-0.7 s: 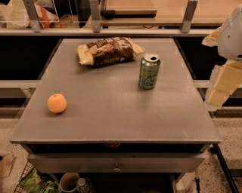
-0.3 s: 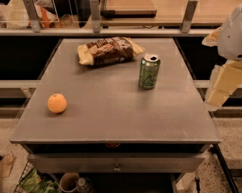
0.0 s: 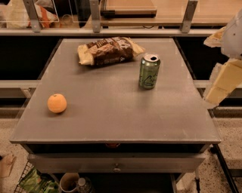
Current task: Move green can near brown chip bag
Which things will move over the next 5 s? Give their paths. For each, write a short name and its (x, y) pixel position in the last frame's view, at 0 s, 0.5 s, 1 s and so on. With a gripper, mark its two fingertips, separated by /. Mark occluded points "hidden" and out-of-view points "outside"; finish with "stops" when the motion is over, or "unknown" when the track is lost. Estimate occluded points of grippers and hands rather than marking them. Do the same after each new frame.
green soda can: (149, 72) (149, 72) (149, 72) (149, 72) (149, 72) (149, 72) (149, 72) (149, 72) (150, 70) (150, 68) (146, 64)
robot gripper: (206, 105)/(205, 43) (198, 95)/(208, 43) (186, 85)/(202, 41) (171, 83)/(188, 42) (159, 81)/(178, 42) (151, 79)/(173, 42) (148, 79)/(171, 44) (145, 79)/(168, 45) (144, 75)/(161, 51) (145, 70)/(153, 54) (141, 66)/(148, 49)

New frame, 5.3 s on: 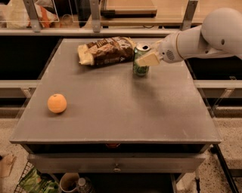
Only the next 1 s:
green soda can: (142, 60) (137, 55) (133, 53)
robot gripper: (137, 62)/(144, 46) (131, 57)/(137, 42) (128, 55)/(134, 41)

